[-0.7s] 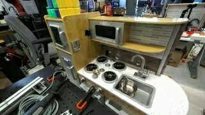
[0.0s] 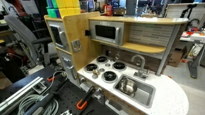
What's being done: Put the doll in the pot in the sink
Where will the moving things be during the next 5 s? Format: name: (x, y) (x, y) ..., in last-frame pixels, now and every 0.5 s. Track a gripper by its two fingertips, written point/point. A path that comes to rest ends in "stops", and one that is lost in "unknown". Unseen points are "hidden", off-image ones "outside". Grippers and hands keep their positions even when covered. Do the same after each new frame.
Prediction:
gripper: (43, 6)/(27, 1) outside outside outside outside outside (94, 41)/(82, 35) (97, 51)/(86, 47) (101, 55)/(90, 52) (101, 57)/(92, 54) (100, 69)/(92, 65)

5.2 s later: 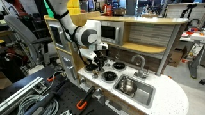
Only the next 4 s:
small tan doll: (96, 73) (96, 73) (96, 72) (97, 71) (98, 70) (107, 74) (124, 84) (127, 88) (127, 88)
gripper: (100, 70)/(92, 66) (100, 72)/(93, 67) (98, 76)/(92, 72) (98, 75)/(96, 74) (100, 74)/(100, 73) (108, 75)/(107, 74) (125, 87)/(125, 87) (131, 85)/(129, 80) (126, 79)/(121, 69)

